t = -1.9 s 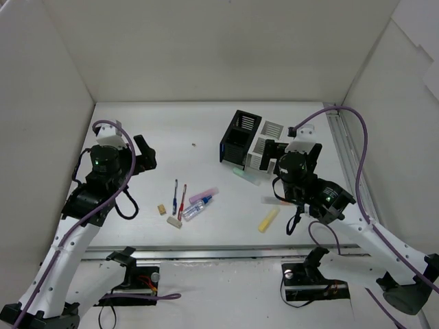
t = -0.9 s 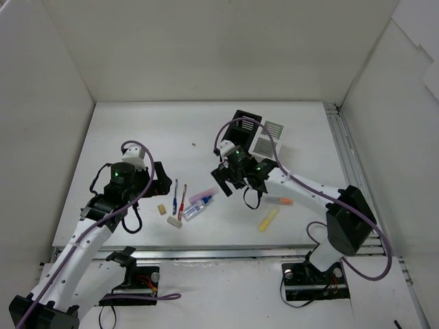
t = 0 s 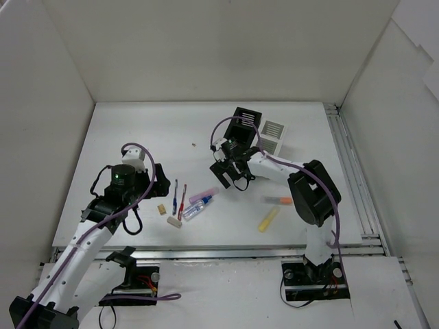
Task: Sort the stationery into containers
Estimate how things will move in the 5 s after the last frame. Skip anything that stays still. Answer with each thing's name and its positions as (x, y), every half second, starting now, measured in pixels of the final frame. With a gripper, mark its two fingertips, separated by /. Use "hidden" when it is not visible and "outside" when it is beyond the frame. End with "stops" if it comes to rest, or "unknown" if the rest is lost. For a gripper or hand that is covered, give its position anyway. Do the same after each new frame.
robot's right gripper: (226, 183)/(243, 170) (222, 188)/(237, 176) (228, 189)/(246, 178) (237, 194)/(251, 177) (237, 187)/(245, 171) (236, 183)/(237, 180) (232, 153)/(234, 150) (266, 118)/(270, 117) (269, 113)/(273, 112) (268, 119)/(271, 118) (263, 118)/(268, 118)

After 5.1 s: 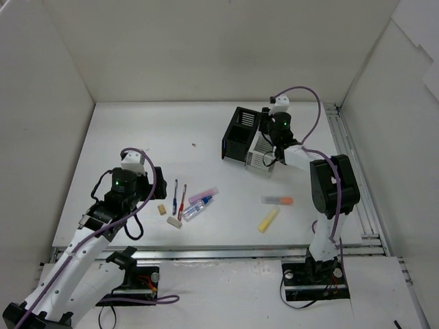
yellow highlighter: (269, 219) (269, 219) (269, 219) (269, 219) (269, 219) (269, 219) (263, 219) (239, 213) hidden hidden hidden
robot's left gripper: (141, 182)/(166, 182) (140, 182)/(165, 182) (144, 180)/(168, 182) (154, 183)/(177, 186) (155, 187)/(178, 190) (156, 188)/(179, 191) (155, 188)/(178, 191) (161, 189)/(183, 192) (188, 181)/(204, 187) (200, 183)/(204, 184) (199, 173)/(201, 173)
robot's right gripper: (262, 117)/(268, 117) (257, 116)/(275, 116) (267, 124)/(291, 128) (260, 206)/(285, 206) (257, 224)/(281, 222) (258, 226)/(282, 226) (257, 219)/(265, 220) (242, 219)/(246, 217) (214, 205)/(217, 202) (205, 195)/(208, 192) (198, 194)/(210, 180)

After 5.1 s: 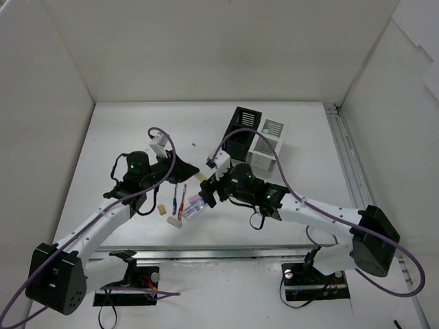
yellow highlighter: (196, 173) (198, 173) (196, 173) (204, 161) (263, 114) hidden hidden hidden hidden (270, 134) (270, 134)
robot's left gripper: (197, 169)/(198, 169) (197, 168)/(198, 168) (196, 167)/(197, 168) (191, 169)/(200, 173) (161, 158)/(179, 162) (158, 168)/(178, 168) (158, 171)/(178, 171) (157, 175)/(177, 175) (159, 176)/(179, 178) (162, 178)/(180, 180) (158, 180)/(178, 180)
robot's right gripper: (200, 193)/(213, 179) (200, 190)/(208, 177) (200, 187)/(201, 185) (205, 178)/(207, 176) (267, 130)/(271, 128) (287, 127)/(288, 123) (294, 129)/(295, 125) (286, 132)/(287, 120) (286, 146)/(308, 127) (288, 185)/(310, 199) (281, 191)/(294, 211)

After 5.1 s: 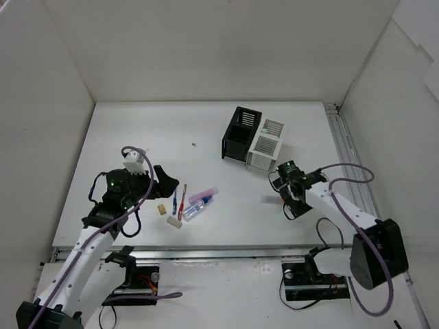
orange-capped highlighter: (277, 200) (277, 200) (276, 199) hidden hidden hidden hidden (274, 134) hidden hidden (274, 134)
purple highlighter: (204, 195) (204, 195) (204, 195) (204, 195) (204, 195) (204, 195) (204, 195) (203, 196) (202, 196) (203, 188) (207, 170)
clear bottle with blue cap: (197, 208) (197, 208) (197, 208) (197, 208) (197, 208) (197, 208) (197, 208) (198, 210) (202, 220) (206, 230) (210, 239)
robot's left gripper: (158, 181)/(177, 181) (157, 183)/(176, 182) (151, 182)/(172, 180) (154, 180)/(174, 177) (157, 180)/(178, 179) (171, 182)/(190, 187) (182, 178)/(201, 187) (188, 185)/(206, 196) (197, 193)/(207, 201) (203, 196)/(205, 198) (208, 172)/(211, 172)
robot's right gripper: (279, 190)/(292, 210) (277, 193)/(285, 207) (279, 197)/(280, 199) (294, 143)/(297, 145) (271, 103)/(275, 102) (270, 110)/(274, 109) (265, 124)/(282, 123) (270, 115)/(295, 115) (270, 123)/(295, 122) (271, 129)/(296, 128) (236, 177)/(246, 153)

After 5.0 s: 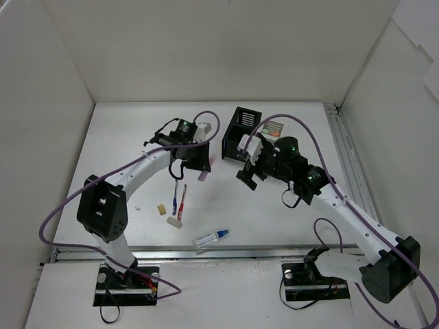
purple highlighter: (206, 169) (209, 188) (210, 191) (210, 189) (213, 173) (251, 124) (268, 110) (271, 118) (272, 127) stops
clear bottle with blue cap: (210, 239) (213, 247) (215, 252) stops
robot's left gripper: (208, 171)/(211, 171) (211, 190)/(213, 189) (213, 194)/(215, 193) (212, 193)/(215, 193) (197, 177)/(213, 176) (165, 159)/(185, 159) (164, 173)/(185, 171) (170, 176)/(191, 176) (177, 181)/(198, 183) (201, 206)/(219, 218) (209, 239)/(223, 257)
robot's right gripper: (237, 175)/(249, 152) (237, 189)/(230, 163) (224, 198)/(215, 182) (212, 192)/(211, 190) (212, 179)/(212, 177) (247, 130)/(248, 128) (268, 111)/(269, 110) (270, 120)/(272, 118) (269, 125)/(277, 119) (272, 111)/(290, 100) (286, 108)/(308, 105)

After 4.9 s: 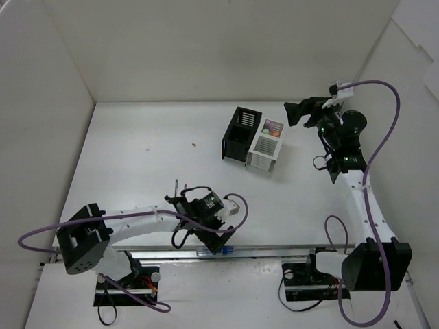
clear bottle with blue cap: (215, 252) (215, 252) hidden hidden hidden hidden hidden (276, 134) (274, 140) hidden (263, 149)
robot's left gripper: (207, 234)/(222, 251) (211, 247)/(221, 262) (217, 248)/(222, 255) (211, 253)/(216, 260) (209, 252)/(214, 258) (208, 207)/(215, 211) (241, 136)/(247, 140) (279, 127)/(284, 132) (276, 134)/(280, 138) (272, 141)/(279, 147) (254, 133)/(271, 148)
robot's right gripper: (286, 103)/(309, 98) (285, 121)/(306, 118) (286, 123)/(309, 120) (287, 125)/(310, 122) (287, 126)/(310, 123) (291, 127)/(315, 125) (307, 141)/(329, 150) (312, 148)/(333, 160) (310, 149)/(331, 160) (310, 149)/(331, 160) (298, 150)/(321, 154)

